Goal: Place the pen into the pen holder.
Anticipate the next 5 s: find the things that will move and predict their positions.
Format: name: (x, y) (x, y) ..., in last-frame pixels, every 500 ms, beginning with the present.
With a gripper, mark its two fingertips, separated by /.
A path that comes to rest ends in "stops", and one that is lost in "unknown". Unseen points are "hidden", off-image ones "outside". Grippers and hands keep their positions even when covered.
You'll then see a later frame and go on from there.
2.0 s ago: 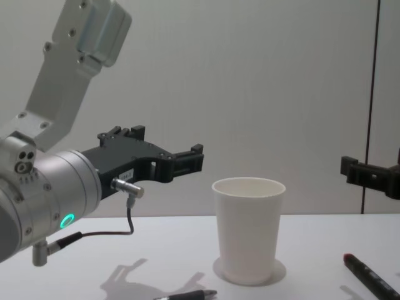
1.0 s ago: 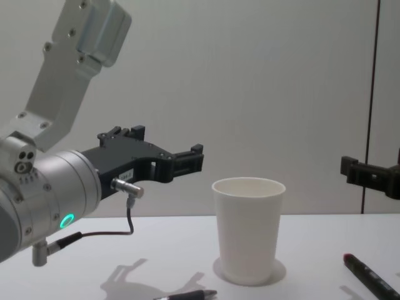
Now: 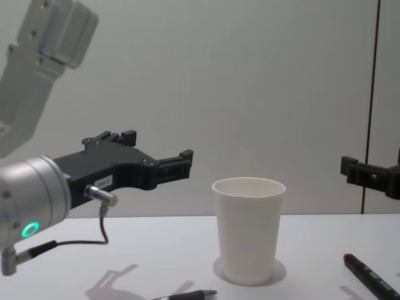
left gripper: (131, 137)/(188, 156) (120, 149)/(175, 171) (119, 164)/(169, 190) (123, 185)/(168, 214) (128, 209)/(168, 244) (133, 234)/(169, 274) (135, 258)/(167, 298) (134, 277)/(164, 299) (134, 282)/(162, 299) stops

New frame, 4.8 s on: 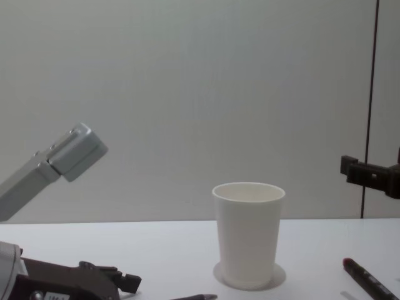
black and silver ballpoint pen: (164, 299) (164, 299) (164, 299) (163, 299) (161, 299) (154, 299) (143, 290) (137, 270) (131, 250) (118, 215) (101, 186)
left gripper: (133, 284)/(161, 299) (134, 285)/(161, 299) (141, 291)/(157, 299) (146, 297)/(154, 299) (145, 299)/(150, 299) (140, 296)/(146, 299) (138, 285)/(144, 291) (135, 263)/(141, 269) (131, 242)/(138, 247) (118, 205)/(126, 209) (99, 176)/(109, 179)

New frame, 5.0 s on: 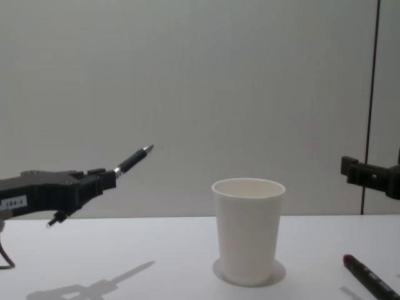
black and silver ballpoint pen: (101, 186) (114, 172) (154, 167) (195, 161) (226, 158) (243, 157) (260, 156) (271, 155) stops
left gripper: (99, 176)/(109, 179) (111, 163)/(121, 166) (150, 157)/(161, 162) (189, 152)/(200, 157) (220, 149)/(231, 154) (236, 148)/(248, 153) (253, 147)/(265, 152) (263, 147)/(275, 151) stops
right gripper: (347, 165)/(399, 156) (347, 165)/(399, 156) (347, 165)/(399, 156) (347, 165)/(399, 156) (345, 164)/(399, 156) (342, 162)/(395, 154) (338, 160)/(392, 153) (342, 155)/(394, 152) (354, 143)/(397, 150) (359, 120)/(391, 146) (346, 104)/(373, 146)

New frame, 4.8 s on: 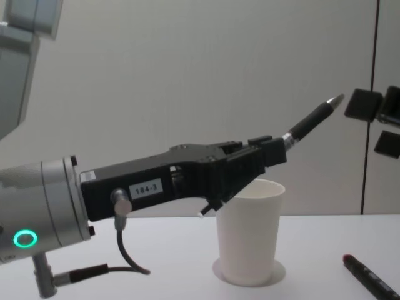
right gripper: (359, 104)/(386, 144) (326, 105)/(353, 149) (293, 105)/(320, 155) (286, 102)/(313, 153) (285, 98)/(311, 150) (283, 93)/(310, 146) (283, 87)/(309, 142) (282, 84)/(307, 139) (281, 87)/(305, 137) (286, 99)/(300, 127) (293, 109)/(299, 122)

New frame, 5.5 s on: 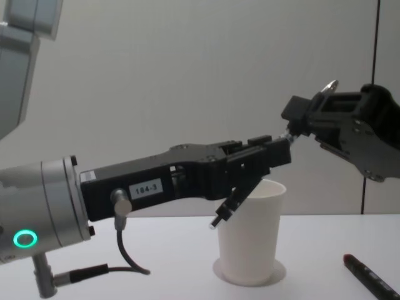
black and silver ballpoint pen: (274, 154) (274, 154) (277, 151) (314, 144) (361, 134) (365, 97) (349, 75) (326, 88) (292, 99) (271, 116) (263, 137)
left gripper: (262, 146)/(281, 151) (255, 144)/(296, 154) (248, 144)/(301, 156) stops
right gripper: (293, 109)/(299, 122) (293, 109)/(299, 122) (296, 106)/(302, 119) (333, 101)/(338, 114) (384, 91)/(389, 103) (389, 56)/(394, 67) (369, 37)/(373, 49) (338, 55)/(343, 63) (301, 65)/(308, 71) (275, 84)/(282, 88) (262, 109)/(273, 110)

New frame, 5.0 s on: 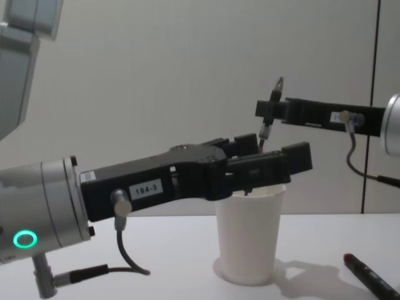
black and silver ballpoint pen: (263, 137) (260, 181) (251, 208) (249, 215) (242, 218) (239, 220) stops
left gripper: (248, 144)/(301, 156) (248, 144)/(301, 156) (248, 144)/(301, 156) (248, 144)/(301, 156) (248, 144)/(300, 157) (237, 148)/(290, 162) (214, 151)/(269, 167) (187, 148)/(243, 165) (159, 139)/(216, 157) (142, 133)/(200, 151) (139, 131)/(199, 150)
right gripper: (262, 109)/(273, 110) (251, 122)/(273, 123) (239, 125)/(278, 126) (240, 119)/(287, 120) (263, 102)/(311, 105) (285, 110)/(334, 112) (313, 138)/(365, 135) (338, 159)/(392, 151) (347, 165)/(399, 156) (345, 165)/(399, 156) (343, 167)/(399, 158)

